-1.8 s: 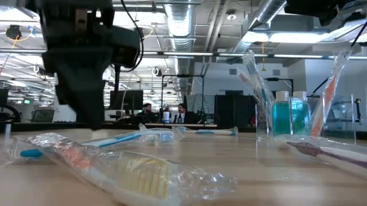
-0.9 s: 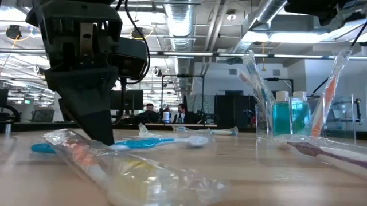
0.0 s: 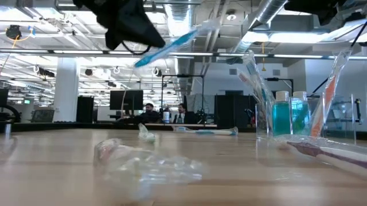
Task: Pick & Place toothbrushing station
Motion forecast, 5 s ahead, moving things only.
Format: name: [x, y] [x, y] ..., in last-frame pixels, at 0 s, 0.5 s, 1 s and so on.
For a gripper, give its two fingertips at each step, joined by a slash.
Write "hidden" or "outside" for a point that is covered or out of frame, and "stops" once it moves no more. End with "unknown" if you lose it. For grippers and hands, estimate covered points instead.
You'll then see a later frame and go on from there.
wrapped blue toothbrush: [175, 44] [190, 16] [210, 5] [220, 6] [220, 8] [219, 10] [221, 12] [237, 13] [267, 18] [294, 30] [300, 41]
robot's left gripper: [164, 48]/[164, 47] [190, 5]/[190, 4] outside outside outside outside outside outside stops
robot's right gripper: outside/[286, 6] outside outside outside outside outside outside outside outside outside [305, 13]/[305, 13]

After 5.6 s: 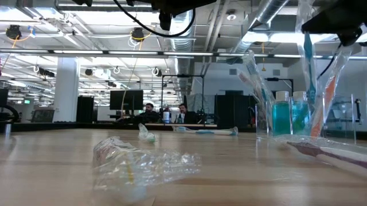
wrapped blue toothbrush: [308, 55] [309, 69] [306, 73] [306, 79] [308, 85] [305, 90] [302, 94] [296, 96] stops
robot's left gripper: outside outside outside [217, 0]/outside [217, 1]/outside [217, 1]/outside [216, 2]/outside [214, 20]/[215, 18] [184, 66]/[185, 64] [159, 95]/[161, 93] [136, 119]/[144, 116]
robot's right gripper: [303, 29]/[303, 29] [304, 45]/[304, 45] [298, 50]/[298, 50] [299, 57]/[299, 57] [302, 57]/[301, 60] [311, 45]/[305, 54] [310, 42]/[303, 54] outside/[300, 8] outside outside outside

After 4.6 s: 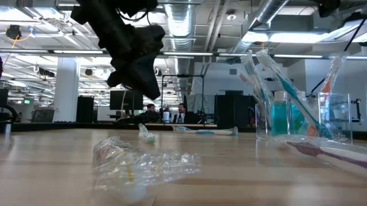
wrapped green toothbrush: [146, 134] [146, 134] [146, 134] [146, 134] [147, 131] [160, 108] [186, 51] [204, 24] [214, 23] [224, 23] [229, 24]
robot's left gripper: [156, 98]/[159, 96] [137, 122]/[146, 118] [137, 129]/[146, 124] [141, 136]/[149, 132] [148, 130]/[148, 130] [170, 95]/[170, 95] [185, 29]/[185, 29] outside outside stops
robot's right gripper: outside outside outside outside outside outside outside/[275, 2] outside outside outside outside

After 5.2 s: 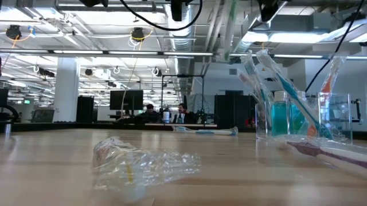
wrapped green toothbrush: [231, 24] [272, 22] [309, 29] [314, 40] [315, 56] [314, 69] [313, 89] [314, 90] [313, 90] stops
robot's left gripper: outside outside outside outside outside outside outside outside outside [198, 0]/outside [173, 12]/[170, 7]
robot's right gripper: outside outside outside [308, 16]/[308, 16] [308, 39]/[308, 39] [306, 54]/[306, 54] [304, 70]/[303, 71] [303, 68]/[302, 71] [304, 57]/[300, 65] [303, 45]/[300, 53] [302, 20]/[298, 29]

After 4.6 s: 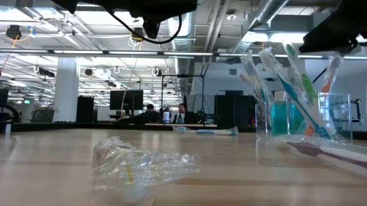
wrapped orange and white toothbrush with yellow bristles: [134, 166] [134, 166] [134, 166] [134, 166] [134, 166] [134, 166] [140, 157] [167, 114] [195, 70] [205, 40] [216, 9]
robot's left gripper: [197, 4]/[197, 0] [165, 18]/[161, 12] [141, 31]/[133, 25] [134, 94]/[123, 89] [119, 107]/[90, 100] [122, 123]/[83, 120] [122, 150]/[90, 155] [111, 156]/[103, 158] [163, 88]/[160, 88] [220, 20]/[220, 16] outside
robot's right gripper: [303, 41]/[300, 49] [303, 15]/[298, 25] [302, 9]/[298, 19] [304, 7]/[299, 18] [305, 7]/[300, 18] [306, 7]/[300, 18] [306, 7]/[300, 18] [305, 7]/[300, 18] [305, 8]/[300, 18] [305, 3]/[299, 15] outside

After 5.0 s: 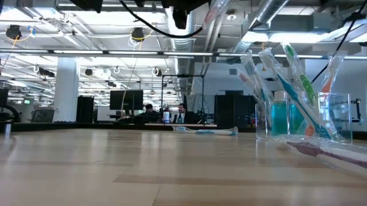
wrapped orange and white toothbrush with yellow bristles: [216, 9] [220, 8] [221, 7] [221, 7] [222, 8] [224, 9] [248, 16] [266, 24] [274, 34] [275, 45] [276, 59]
robot's right gripper: outside outside outside outside outside outside outside outside [271, 21]/[271, 21] [273, 34]/[273, 34] [272, 45]/[272, 45]

